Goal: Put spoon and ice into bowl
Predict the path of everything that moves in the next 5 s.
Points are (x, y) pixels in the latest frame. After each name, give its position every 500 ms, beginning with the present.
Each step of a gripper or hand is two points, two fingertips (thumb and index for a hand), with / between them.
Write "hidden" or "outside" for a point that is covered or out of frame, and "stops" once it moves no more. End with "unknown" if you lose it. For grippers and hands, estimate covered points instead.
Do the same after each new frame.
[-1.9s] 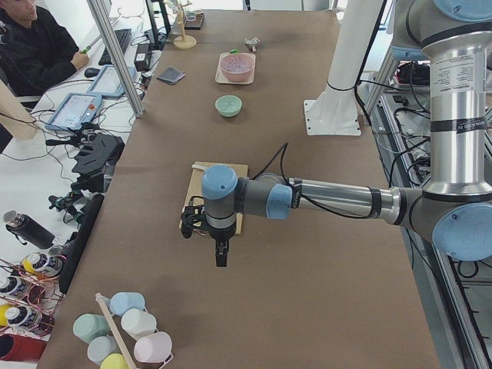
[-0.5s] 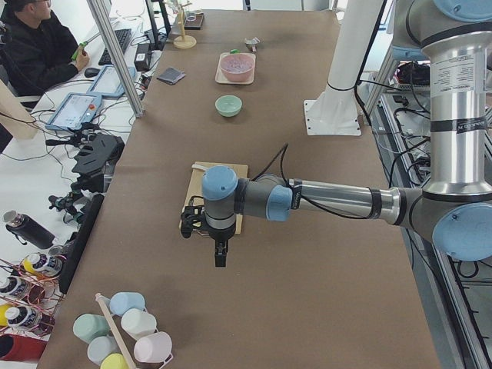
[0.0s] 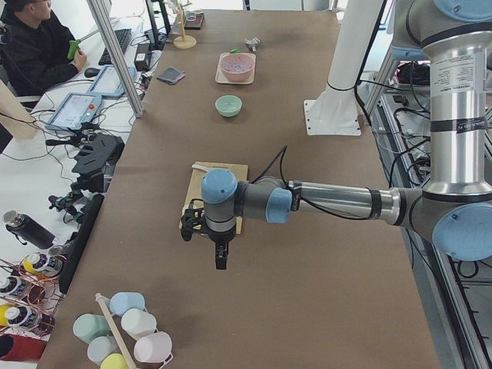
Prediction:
robot's left gripper: (223, 266)/(225, 239) (223, 266)/(225, 240) (223, 266)/(225, 239) (223, 266)/(225, 240) (203, 238)/(209, 213) (182, 199)/(193, 178) (190, 177)/(198, 158) (192, 169)/(198, 152) (199, 167)/(205, 152) (202, 168)/(206, 157) (201, 169)/(206, 158)
robot's right gripper: (250, 13)/(250, 7) (250, 13)/(250, 7) (250, 13)/(250, 7) (250, 13)/(250, 7) (243, 7)/(241, 1) (235, 7)/(232, 0) (229, 12)/(228, 6) (229, 15)/(227, 10) (228, 17)/(227, 12) stops

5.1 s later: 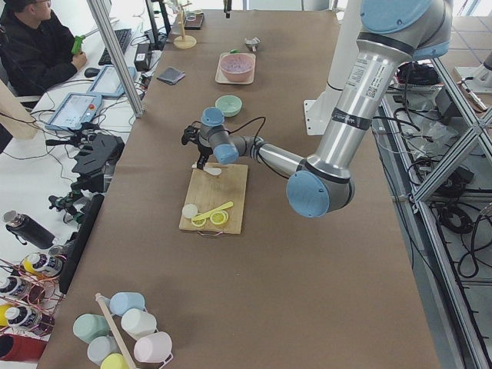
white spoon: (208, 169) (208, 169) (208, 169) (208, 169) (205, 162) (200, 149) (195, 135) stops
robot's left gripper: (201, 169)/(206, 158) (199, 170)/(205, 160) (199, 171)/(204, 163) (200, 171)/(203, 167) (197, 164)/(199, 162) (191, 149)/(192, 147) (189, 137)/(189, 134) stops
robot's right gripper: (228, 20)/(226, 15) (228, 20)/(226, 15) (228, 21)/(226, 16) (228, 21)/(226, 16) (228, 21)/(226, 16) (227, 22)/(225, 17) (235, 39)/(230, 34) (240, 59)/(233, 53) (238, 66)/(231, 60) (238, 71)/(232, 66) (238, 73)/(232, 68)

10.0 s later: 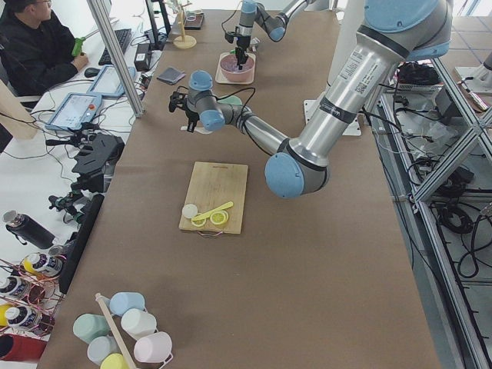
white spoon: (198, 129) (205, 116) (213, 103) (219, 95) (221, 100) (223, 105) stops
clear ice cube: (240, 68) (238, 61) (236, 54) (235, 51) (233, 62) (231, 72) (229, 81) (228, 88) (227, 95) (228, 104) (229, 109)
robot's left gripper: (191, 131)/(192, 129) (202, 115)/(203, 112) (217, 98)/(217, 95) (215, 96)/(215, 94) (216, 100)/(216, 94) (200, 111)/(204, 95) (186, 127)/(193, 111) (185, 130)/(192, 114) (180, 133)/(187, 117) (160, 153)/(168, 135) (147, 195)/(157, 172)
robot's right gripper: (239, 71)/(238, 69) (237, 61)/(236, 59) (234, 60)/(233, 58) (233, 60)/(232, 58) (233, 61)/(232, 59) (230, 69)/(230, 67) (227, 92)/(226, 90) (227, 104)/(226, 101) (224, 95)/(224, 88) (226, 64)/(225, 56) (236, 29)/(232, 20)

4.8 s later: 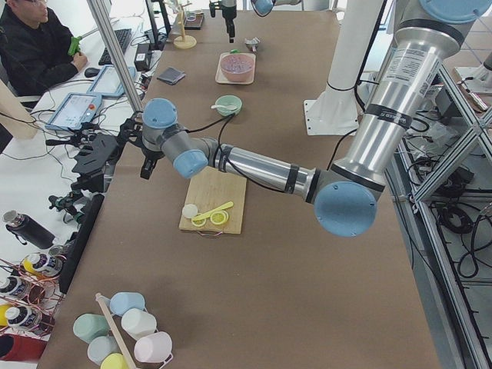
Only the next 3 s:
person's hand: (78, 53)/(84, 54) (78, 53)/(84, 54) (78, 53)/(84, 54) (77, 53)/(84, 54) (75, 52)/(82, 54) (63, 48)/(76, 52) (65, 48)/(77, 50)
robot's left gripper: (148, 177)/(157, 155) (151, 225)/(161, 199) (164, 261)/(171, 234) (171, 273)/(178, 245) (182, 267)/(187, 239) (186, 269)/(190, 241) (186, 270)/(190, 242)
robot's right gripper: (232, 43)/(229, 34) (241, 13)/(237, 6) (248, 3)/outside (248, 5)/outside (249, 10)/(249, 4) stops

